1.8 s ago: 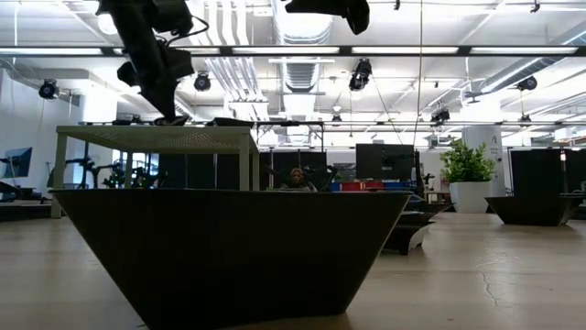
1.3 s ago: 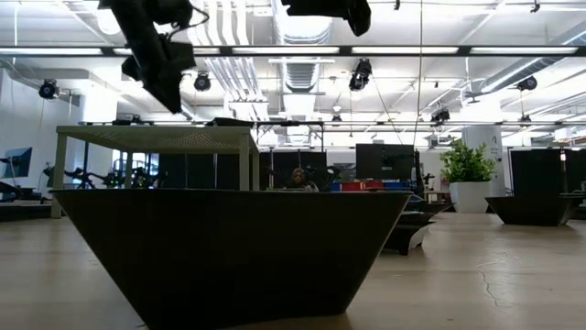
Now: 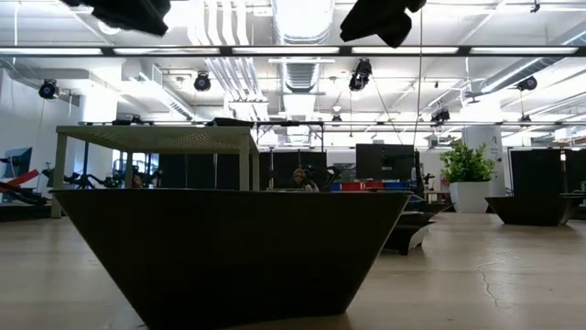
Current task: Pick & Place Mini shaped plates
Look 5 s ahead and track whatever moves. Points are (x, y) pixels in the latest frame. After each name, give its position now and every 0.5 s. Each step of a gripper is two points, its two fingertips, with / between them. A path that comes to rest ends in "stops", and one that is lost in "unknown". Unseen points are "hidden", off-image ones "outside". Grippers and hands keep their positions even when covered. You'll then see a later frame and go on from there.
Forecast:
black angular bowl: (233, 251) (233, 251) (233, 251) (233, 251) (233, 251) (257, 240) (276, 216) (246, 151) (218, 110) (207, 98) (209, 101)
robot's left gripper: (159, 29)/(150, 22) (162, 68)/(151, 62) (144, 45)/(130, 36) (139, 38)/(124, 29) (138, 37)/(123, 27) (138, 37)/(123, 27) (138, 37)/(123, 27) (161, 38)/(150, 31) (208, 36)/(203, 33) (216, 65)/(212, 64) (208, 75)/(207, 74)
robot's right gripper: (344, 29)/(343, 36) (354, 57)/(348, 63) (305, 111)/(296, 119) (269, 175)/(264, 179) (271, 186)/(267, 188) (294, 211)/(289, 212) (293, 213)/(292, 213) (275, 114)/(275, 114) (253, 99)/(253, 99) (246, 84)/(246, 84) (244, 80)/(244, 80)

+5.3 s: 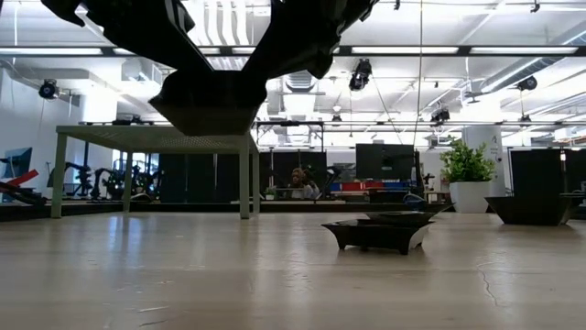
black angular bowl: (208, 103) (208, 90) (221, 48) (225, 73) (229, 97) (233, 117) hidden hidden hidden hidden hidden
robot's left gripper: (208, 74)/(207, 74) (205, 71)/(205, 71) (213, 30)/(213, 30) (214, 48)/(214, 48) (209, 87)/(209, 87) (219, 103)/(219, 103) (218, 104)/(219, 103) (214, 103)/(217, 102) (208, 46)/(209, 43) (197, 16)/(193, 13) (199, 31)/(192, 28)
robot's right gripper: (244, 79)/(244, 80) (245, 36)/(250, 48) outside outside outside outside outside outside outside outside/(356, 5) (384, 41)/(382, 49)

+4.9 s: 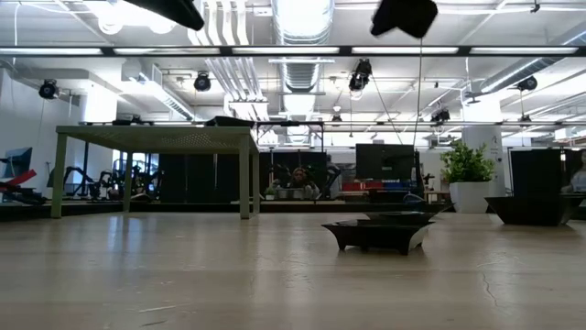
black footed square plate: (378, 236) (378, 236) (378, 236) (367, 221) (353, 203) (331, 175) (271, 108) (244, 78) (242, 72) stops
robot's left gripper: (197, 26)/(190, 23) (197, 22)/(191, 19) (195, 22)/(188, 18) (194, 22)/(187, 18) (194, 22)/(187, 18) (193, 22)/(187, 19) (204, 43)/(200, 41) (215, 60)/(214, 59) (222, 49)/(221, 46) (221, 53)/(221, 50) (221, 54)/(221, 52)
robot's right gripper: (375, 25)/(374, 33) (418, 120)/(412, 127) (391, 200)/(390, 203) (381, 233)/(381, 235) (379, 235)/(379, 235) (325, 153)/(325, 153) (282, 99)/(282, 99) (258, 73)/(258, 73) (255, 66)/(256, 66) stops

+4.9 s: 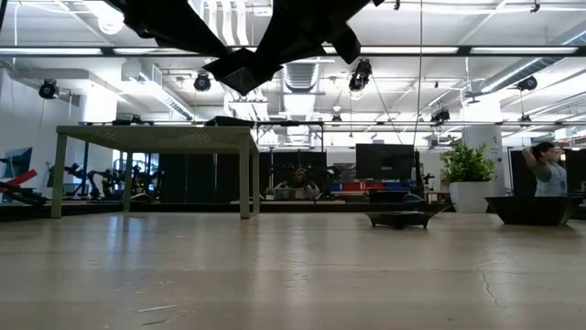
black footed square plate: (242, 71) (242, 71) (241, 71) (238, 66) (234, 62) (221, 60) (179, 40) (147, 62) (124, 78) (122, 88) (132, 100)
robot's left gripper: (221, 54)/(221, 52) (225, 44)/(226, 40) (216, 66)/(218, 62) (218, 64)/(219, 61) (219, 65)/(219, 64) (207, 62)/(207, 62) (166, 42)/(166, 42) (128, 59)/(128, 59) (113, 75)/(113, 75) (112, 90)/(112, 90) (123, 101)/(123, 101)
robot's right gripper: (256, 65)/(257, 65) (256, 65)/(257, 65) (256, 64)/(256, 64) (250, 55)/(250, 55) (246, 53)/(251, 56) (248, 9)/(262, 20) outside stops

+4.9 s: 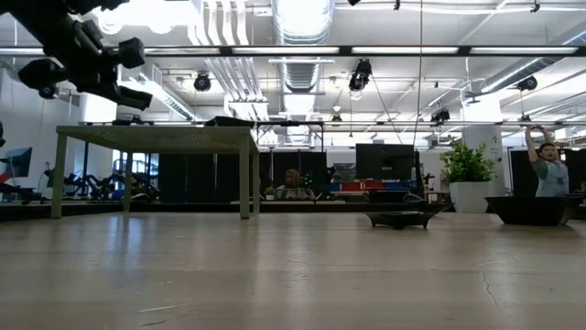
black footed square plate: (132, 97) (131, 112) (138, 115) hidden hidden hidden hidden hidden hidden hidden hidden
robot's left gripper: (124, 101)/(124, 101) (121, 109)/(121, 109) (129, 113)/(129, 113) (133, 115)/(133, 115) (131, 117)/(135, 116) (136, 105)/(143, 104) (161, 87)/(162, 87) (175, 66)/(175, 66) (177, 44)/(177, 44) (184, 33)/(184, 33) (184, 33)/(184, 33)
robot's right gripper: outside outside outside outside outside outside outside/(308, 1) (358, 55)/(358, 55) (428, 119)/(428, 119) (488, 176)/(489, 176) (505, 190)/(517, 186)

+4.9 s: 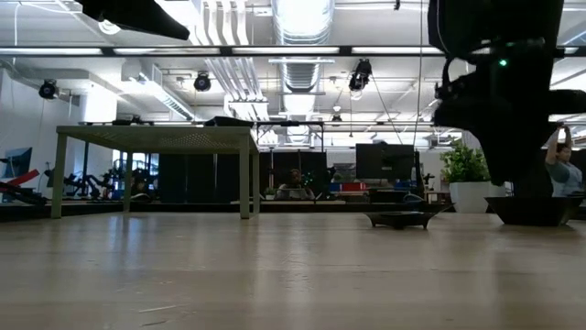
black angular bowl: (534, 210) (534, 210) (534, 210) (533, 209) (444, 146) (315, 141) (263, 199) (256, 214) stops
robot's left gripper: (184, 33)/(184, 33) (184, 33)/(184, 33) (184, 33)/(184, 33) (183, 33)/(183, 33) (183, 33)/(183, 33) (183, 33)/(183, 33) (183, 33)/(183, 33) (183, 33)/(183, 33) (183, 33)/(183, 33) (188, 50)/(188, 50) (224, 101)/(224, 101)
robot's right gripper: (499, 185)/(510, 182) (515, 199)/(528, 193) (522, 208)/(531, 203) (527, 213)/(527, 212) (436, 141)/(436, 141) (317, 137)/(317, 137) (265, 203)/(265, 203) (267, 220)/(267, 219) (264, 209)/(260, 203) (275, 95)/(272, 95) outside

